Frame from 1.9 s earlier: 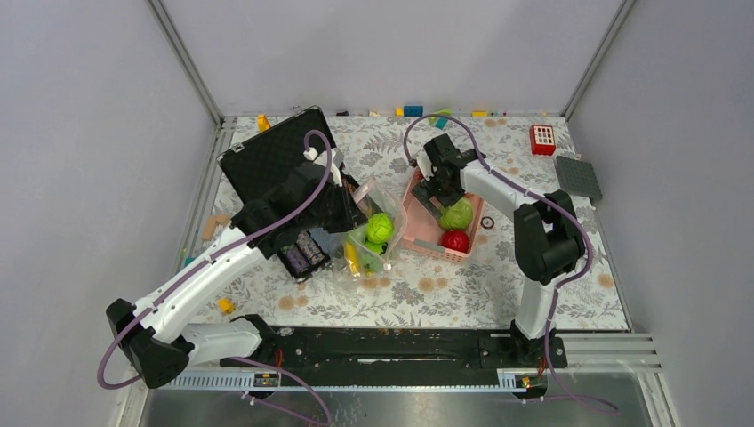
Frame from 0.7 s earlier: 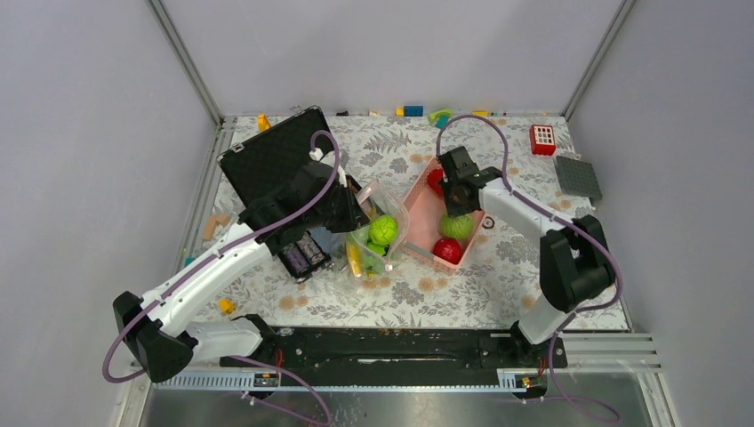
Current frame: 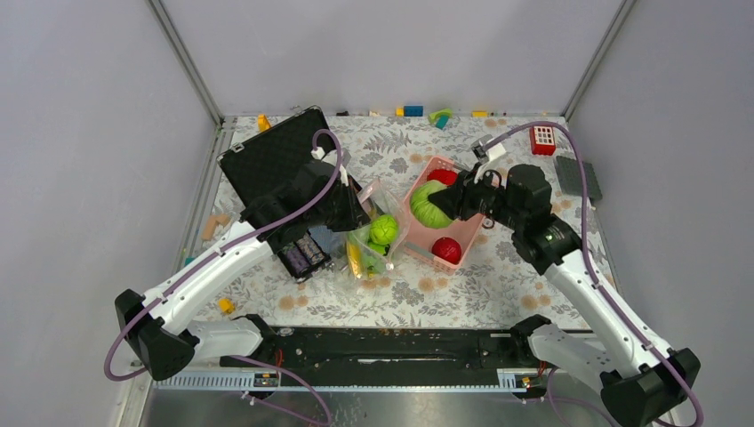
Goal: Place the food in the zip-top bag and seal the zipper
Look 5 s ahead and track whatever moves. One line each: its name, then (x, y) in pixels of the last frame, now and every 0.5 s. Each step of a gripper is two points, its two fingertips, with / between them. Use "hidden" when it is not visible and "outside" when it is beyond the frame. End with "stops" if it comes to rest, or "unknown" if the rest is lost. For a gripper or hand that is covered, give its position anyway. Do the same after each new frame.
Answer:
clear zip-top bag: (376, 230) (375, 231) (372, 232) (370, 234) (368, 236) (366, 238) (367, 238) (368, 238) (373, 247) stops
green cabbage: (432, 204) (389, 222) (385, 220) (383, 223) (383, 228) (383, 233) (381, 236) (379, 239) (363, 247) (358, 254) (358, 253)
bumpy green fruit: (384, 230) hidden (379, 232) (372, 236) (360, 242) (347, 247) (345, 249) (343, 250) (389, 259) stops
green striped ball: (372, 256) (372, 256) (373, 256) (371, 259) (367, 263) (363, 268) (360, 271) (356, 273) (375, 281) (373, 291) (374, 293)
yellow banana: (353, 259) (353, 259) (353, 258) (351, 260) (348, 265) (345, 270) hidden hidden (394, 264) (390, 272) (389, 276)
robot's left gripper: (369, 219)/(369, 219) (369, 220)/(369, 220) (368, 220)/(368, 220) (374, 221)/(374, 221) (376, 219)/(376, 219) (372, 224)/(372, 224) (373, 222)/(373, 222) (368, 223)/(368, 223) (344, 232)/(344, 232) (339, 240)/(339, 240) (343, 239)/(344, 239)
robot's right gripper: (430, 196)/(438, 191) (385, 212)/(393, 205) (380, 203)/(394, 198) (385, 196)/(402, 193) (387, 200)/(404, 196) (371, 220)/(405, 203) (394, 209)/(427, 198) (400, 218)/(400, 218) (400, 228)/(400, 228) (400, 236)/(405, 232) (411, 220)/(442, 206)

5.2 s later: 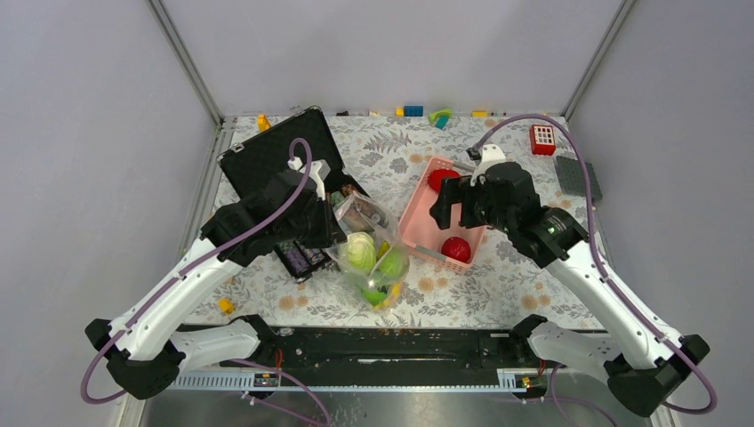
round red fruit: (456, 249) (456, 249) (456, 249) (456, 249) (455, 241) (456, 215) (438, 201) (397, 211) (381, 229) (390, 248) (392, 252)
robot's left gripper: (345, 237)/(345, 237) (344, 237)/(344, 237) (345, 236)/(345, 236) (349, 235)/(349, 235) (350, 235)/(350, 235) (352, 233)/(352, 233) (356, 232)/(356, 232) stops
robot's right gripper: (431, 210)/(464, 204) (437, 228)/(470, 226) (444, 240)/(476, 240) (443, 244)/(470, 245) (445, 232)/(468, 235) (452, 198)/(477, 202) (431, 188)/(453, 184) (385, 213)/(395, 198) (367, 224)/(387, 204) (392, 194)/(419, 173) (440, 172)/(466, 149)

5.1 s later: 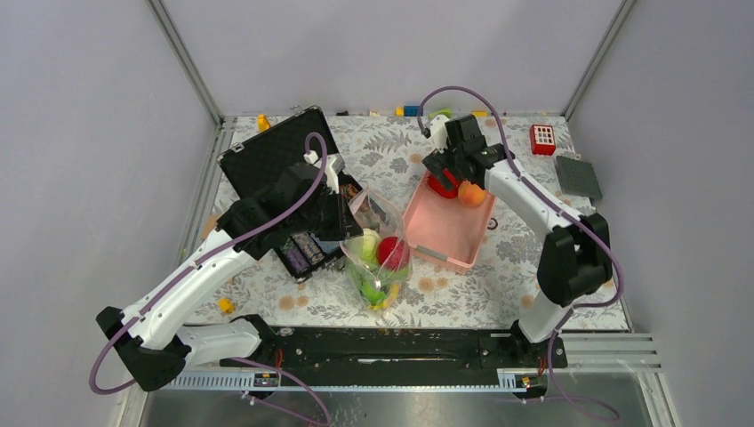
orange peach: (471, 195) (472, 195) (474, 195) (474, 194) (474, 191) (468, 168) (442, 171) (410, 197) (385, 219) (381, 218) (379, 217)
robot's right gripper: (448, 179)/(473, 156) (460, 188)/(483, 166) (463, 197)/(487, 178) (463, 200)/(486, 183) (464, 195)/(488, 181) (458, 170)/(488, 159) (433, 181)/(455, 163) (411, 221)/(417, 189) (384, 238)/(389, 208) (380, 232)/(394, 205) (376, 232)/(396, 201)

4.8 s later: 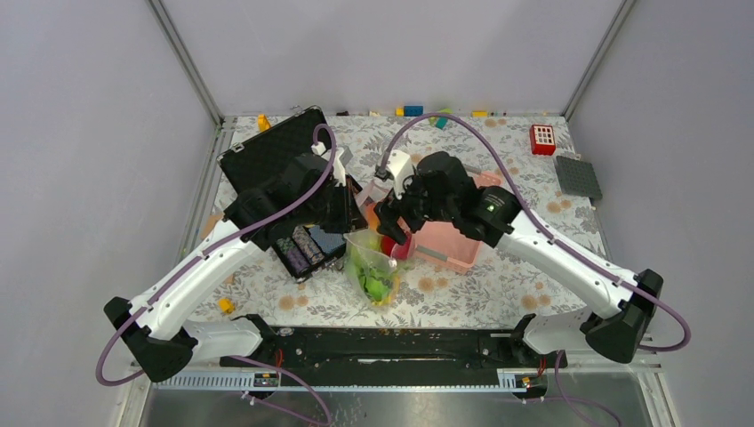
robot's right gripper: (378, 229)/(396, 202) (378, 229)/(400, 197) (390, 230)/(410, 191) (416, 191)/(448, 163) (426, 186)/(452, 162) (433, 207)/(441, 177) (441, 202)/(447, 172) (445, 196)/(451, 167) (453, 188)/(457, 169) (451, 189)/(458, 169) (443, 171)/(459, 154)

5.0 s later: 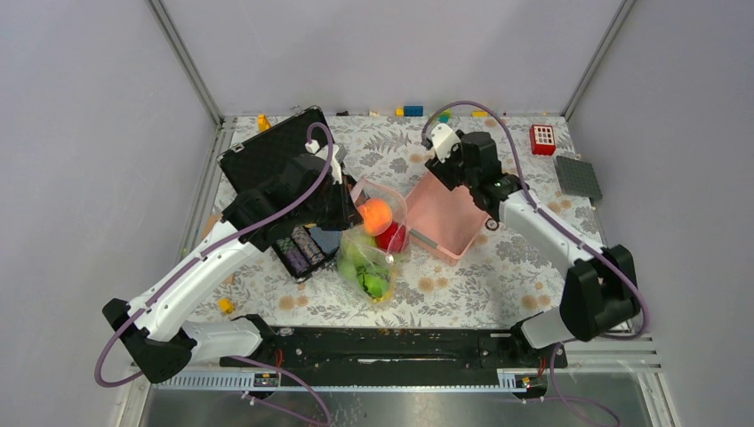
clear zip-top bag: (372, 239) (371, 241) (369, 241) (367, 242) (365, 242) (365, 242) (367, 243) (369, 243) (373, 242) (381, 241) (415, 240)
pink plastic basket: (451, 206) (452, 206) (454, 206) (460, 206) (459, 206) (459, 206) (459, 206) (459, 206) (460, 206) (462, 205) (472, 199)
green cabbage: (359, 244) (357, 245) (356, 245) (355, 245) (353, 245) (354, 244) (356, 245) (357, 245) (358, 245) (366, 244) (404, 237)
round red fruit: (391, 237) (389, 239) (388, 240) hidden hidden hidden hidden hidden hidden hidden (435, 251)
orange peach: (373, 216) (372, 218) (371, 220) (367, 218) (365, 215) (365, 215) (366, 217) (367, 218) (368, 217) (378, 217) (424, 215)
red bell pepper: hidden (419, 159) (387, 202) (377, 230) (380, 236) (388, 231) (391, 228) (394, 226) (396, 229) (403, 229) (428, 240)
bumpy green fruit: (381, 259) (378, 261) (377, 261) hidden hidden (383, 259) (387, 259) (390, 259) (391, 259) (396, 261) (420, 271)
green striped ball: (373, 283) (370, 283) (369, 282) (369, 283) (370, 280) (370, 278) (370, 279) (370, 280) (370, 279) (375, 277) (394, 267)
robot's left gripper: (361, 219)/(362, 219) (359, 220)/(359, 220) (359, 220)/(359, 220) (358, 220)/(358, 220) (357, 220)/(358, 220) (359, 220)/(359, 220) (364, 220)/(364, 220) (366, 220)/(366, 220) (369, 220)/(369, 220) (372, 219)/(372, 219) (409, 199)/(411, 199)
robot's right gripper: (442, 170)/(459, 153) (420, 167)/(437, 150) (389, 212)/(396, 192) (378, 241)/(387, 225) (379, 254)/(392, 236) (391, 239)/(408, 221) (387, 253)/(406, 221) (381, 241)/(398, 205) (395, 205)/(424, 178) (405, 196)/(405, 196) (449, 216)/(449, 216)

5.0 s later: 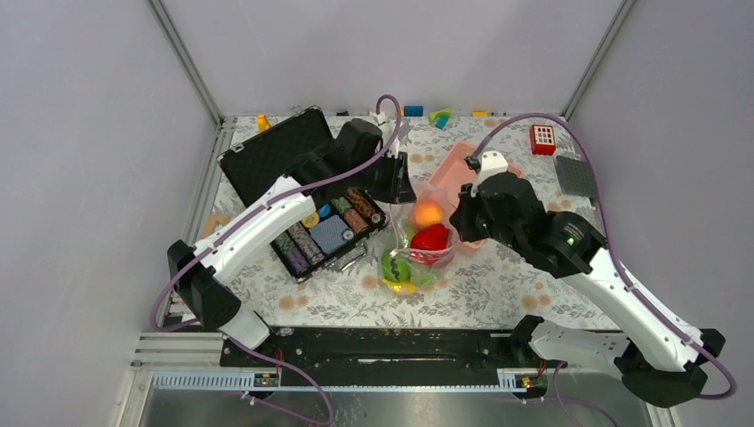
clear zip-top bag: (418, 239) (422, 238) (425, 237) (424, 237) (418, 236) (413, 248) (409, 256) (407, 257) (406, 254) (404, 248) (405, 247)
green cabbage: (408, 236) hidden hidden hidden hidden (415, 249) (411, 252) (409, 255) (409, 256) hidden hidden
round red fruit: (435, 251) (436, 248) (438, 244) (437, 245) (429, 247) (410, 263) (396, 274) (392, 275) (392, 271) (395, 259) (399, 255)
orange peach: (428, 215) (429, 212) (428, 209) (428, 209) (430, 212) (431, 241) (428, 260) (424, 265) (425, 263) (429, 253) (430, 247)
red bell pepper: (430, 241) (429, 238) (428, 235) (426, 234) (420, 232) (408, 242) (395, 246) (389, 245) (389, 242) (391, 233) (390, 229)
green striped ball: (396, 267) (400, 266) (405, 265) (403, 263) (396, 260) (384, 264) (375, 267) (373, 267) (375, 264) (379, 260) (383, 258)
yellow banana: (399, 285) (403, 285) (409, 284) (408, 284) (396, 281) hidden hidden hidden (370, 271) (384, 274) (387, 274)
robot's left gripper: (409, 196)/(415, 197) (370, 225)/(395, 243) (387, 239)/(409, 265) (400, 244)/(418, 263) (401, 239)/(402, 241) (382, 240)/(383, 243) (372, 242)/(373, 244) (371, 240)/(372, 242) (371, 241)/(372, 243) (355, 222)/(357, 224) (348, 205)/(375, 233)
robot's right gripper: (451, 218)/(451, 218) (453, 208)/(453, 208) (455, 203)/(455, 203) (456, 203)/(456, 203) (460, 205)/(460, 205) (438, 224)/(464, 197) (453, 249)/(461, 207) (461, 272)/(467, 228) (437, 269)/(437, 256) (446, 248)/(446, 248) (447, 234)/(447, 234)

